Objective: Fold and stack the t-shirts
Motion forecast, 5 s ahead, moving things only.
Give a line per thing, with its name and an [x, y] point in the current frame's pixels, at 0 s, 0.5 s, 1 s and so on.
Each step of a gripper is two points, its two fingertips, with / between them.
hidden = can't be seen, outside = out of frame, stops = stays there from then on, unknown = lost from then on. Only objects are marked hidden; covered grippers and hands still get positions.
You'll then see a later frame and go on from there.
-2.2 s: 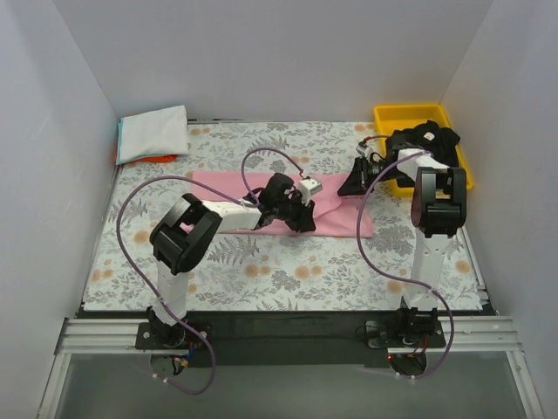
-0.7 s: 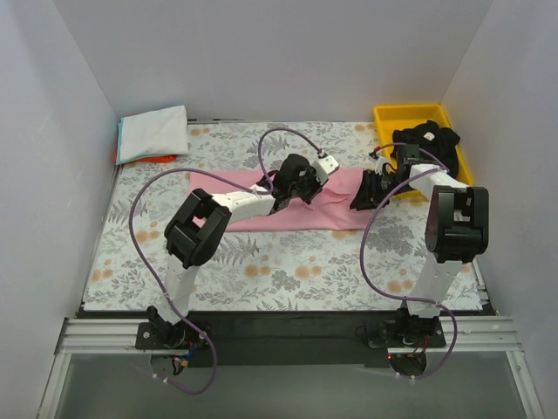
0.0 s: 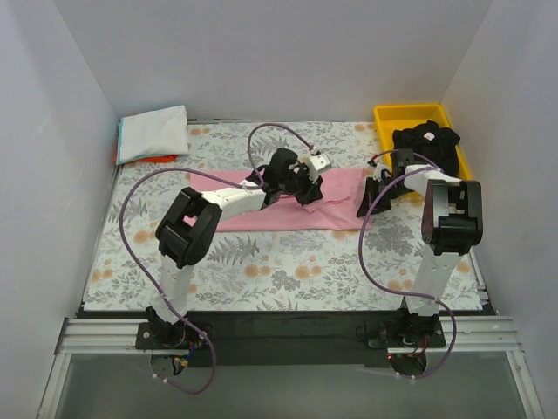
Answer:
robot's left gripper: [321, 194]/[323, 198] [332, 209]/[334, 212] [328, 201]/[330, 204] [320, 179]/[322, 182] [299, 168]/[302, 172] [249, 167]/[254, 169] [244, 182]/[249, 183] [230, 186]/[236, 187] [223, 180]/[227, 182] [206, 220]/[209, 222] [218, 213]/[222, 215]
robot's right gripper: [358, 215]/[358, 215] [359, 214]/[359, 214] [359, 214]/[359, 214] [358, 214]/[358, 214] [352, 204]/[352, 204] [323, 182]/[323, 182] [317, 189]/[317, 189] [301, 183]/[301, 183] [323, 174]/[328, 171] [340, 202]/[344, 199] [337, 210]/[339, 208]

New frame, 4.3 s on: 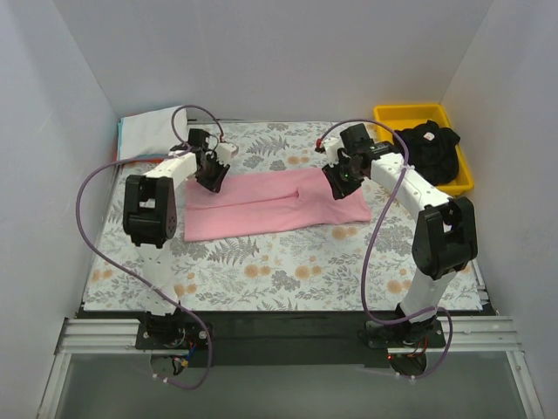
pink t-shirt: [274, 203] [272, 202] [270, 202] [270, 198] [273, 198] [290, 204] stops
robot's left gripper: [215, 189]/[219, 192] [212, 222]/[217, 224] [221, 213]/[226, 214] [222, 220]/[227, 222] [236, 229]/[239, 232] [269, 249]/[272, 254] [268, 214]/[279, 244] [257, 273]/[258, 292] [263, 278]/[261, 294] [264, 273]/[263, 288] [266, 272]/[265, 285]
robot's right gripper: [335, 197]/[340, 194] [338, 204]/[340, 202] [332, 190]/[334, 189] [313, 141]/[315, 138] [320, 100]/[329, 92] [340, 154]/[360, 135] [334, 202]/[341, 171] [333, 282]/[325, 265] [328, 277]/[323, 268] [324, 270]/[324, 270] [323, 269]/[323, 269]

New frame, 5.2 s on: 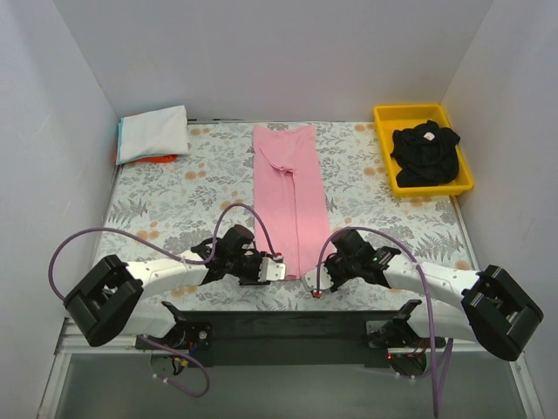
robot's left gripper: [268, 273]/[267, 281] [264, 285]/[263, 287] [261, 271]/[261, 273] [255, 224]/[255, 226] [255, 205]/[255, 207] [258, 199]/[258, 201] [260, 195]/[260, 196] [257, 164]/[263, 177] [259, 174]/[270, 181] [271, 184]/[283, 188] [270, 191]/[282, 195]
robot's right gripper: [323, 270]/[323, 270] [320, 284]/[320, 284] [312, 260]/[312, 260] [314, 217]/[314, 217] [312, 203]/[312, 203] [312, 197]/[312, 197] [312, 193]/[312, 193] [315, 173]/[318, 149] [326, 188]/[333, 183] [324, 218]/[330, 217] [324, 224]/[328, 224]

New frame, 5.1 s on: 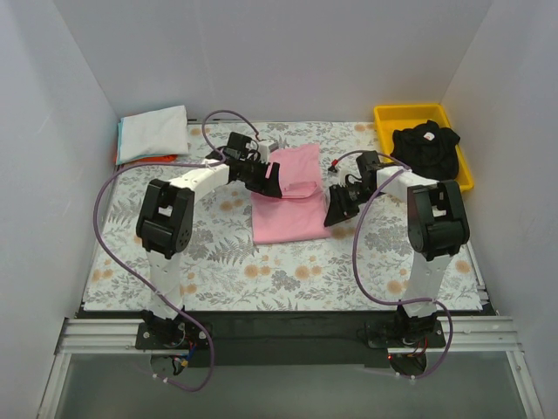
pink t-shirt: [289, 195] [291, 195] [291, 196] [290, 196] [290, 196] [290, 196] [289, 196] [286, 193] [286, 203] [285, 238] [283, 249]
robot's left gripper: [270, 192]/[282, 196] [268, 196]/[280, 201] [257, 204]/[267, 210] [255, 239]/[257, 255] [264, 234]/[264, 248] [264, 240]/[264, 242] [264, 240]/[264, 241] [262, 215]/[263, 217] [254, 227]/[254, 229] [254, 221]/[254, 223] [249, 231]/[249, 233]
robot's right gripper: [325, 224]/[328, 224] [329, 232]/[329, 232] [329, 233]/[335, 230] [324, 240]/[324, 224] [322, 241]/[320, 227] [325, 244]/[322, 231] [323, 238]/[323, 237] [324, 208]/[324, 208] [330, 222]/[330, 222] [325, 224]/[325, 224] [311, 227]/[311, 227]

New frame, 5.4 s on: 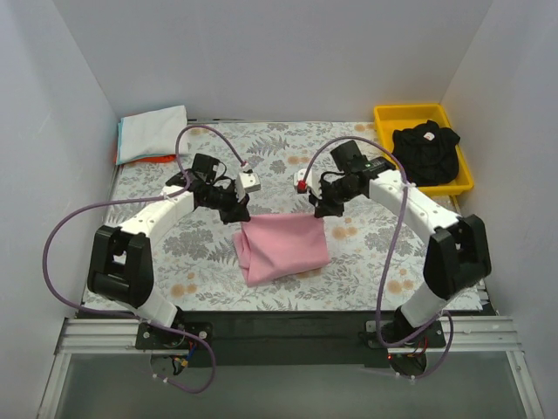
pink t-shirt: [282, 246] [283, 256] [290, 277] [292, 285] stops
robot's left gripper: [250, 218]/[250, 220] [251, 261]/[251, 263] [253, 313]/[243, 328] [256, 253]/[258, 260] [259, 251]/[262, 253] [258, 246]/[261, 248] stops
robot's right gripper: [315, 215]/[315, 215] [325, 259]/[325, 259] [346, 298]/[335, 282] [331, 278]/[326, 264] [313, 265]/[312, 254] [319, 269]/[318, 262] [268, 256]/[267, 252] [264, 270]/[263, 264] [268, 277]/[268, 272] [268, 277]/[268, 277] [267, 272]/[267, 272]

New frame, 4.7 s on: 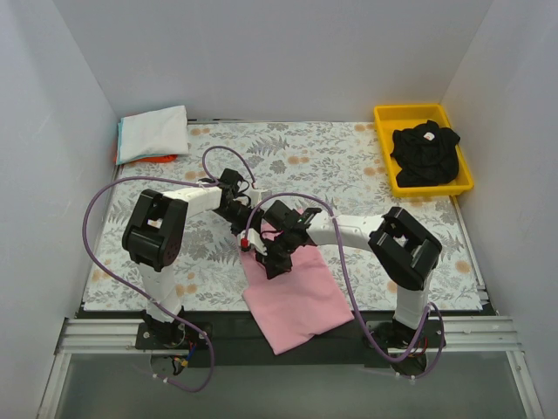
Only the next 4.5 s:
pink t-shirt: [291, 284] [292, 284] [292, 284] [291, 283] [284, 264] [274, 238] [272, 233] stops
robot's left gripper: [258, 246]/[261, 247] [258, 246]/[261, 247] [258, 247]/[261, 248] [258, 246]/[260, 246] [257, 224]/[259, 224] [245, 190]/[252, 193] [248, 249]/[251, 254] [246, 279]/[247, 284] [239, 276]/[240, 286] [239, 274]/[239, 290]
robot's right gripper: [268, 278]/[268, 278] [272, 271]/[272, 271] [281, 266]/[281, 266] [283, 269]/[283, 269] [276, 248]/[276, 246] [295, 217]/[297, 202] [303, 267]/[302, 262] [298, 283]/[298, 282] [311, 279]/[310, 272] [304, 283]/[299, 267]

